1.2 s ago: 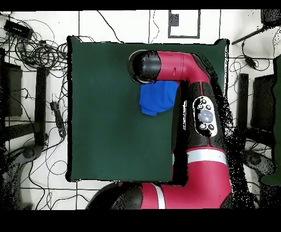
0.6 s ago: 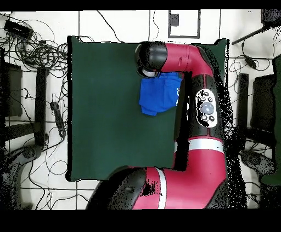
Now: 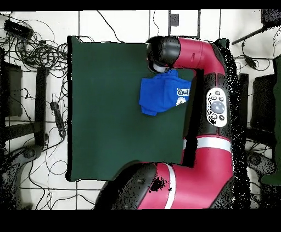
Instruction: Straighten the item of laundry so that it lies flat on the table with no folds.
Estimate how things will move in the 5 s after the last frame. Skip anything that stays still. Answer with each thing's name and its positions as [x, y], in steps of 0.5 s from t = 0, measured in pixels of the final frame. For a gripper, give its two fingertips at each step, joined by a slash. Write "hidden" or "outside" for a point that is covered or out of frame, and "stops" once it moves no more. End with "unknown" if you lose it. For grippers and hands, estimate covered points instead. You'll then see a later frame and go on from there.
gripper: [160, 57]/[168, 61] [169, 55]/[177, 59] [168, 56]/[177, 60] [166, 60]/[174, 64] [162, 65]/[170, 68] [162, 64]/[170, 68] [160, 66]/[168, 69] [157, 72]/[164, 75] [161, 74]/[161, 74] [161, 74]/[161, 74] [160, 77]/[160, 77]

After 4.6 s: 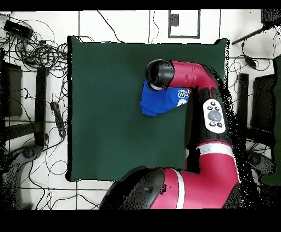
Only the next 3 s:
blue printed shirt: [164, 93] [158, 89] [156, 83] [160, 76] [173, 45] [170, 23] [159, 15]
gripper: [161, 75]/[161, 75] [160, 76]/[160, 76] [166, 73]/[166, 73] [175, 64]/[175, 64] [190, 33]/[190, 33] outside outside

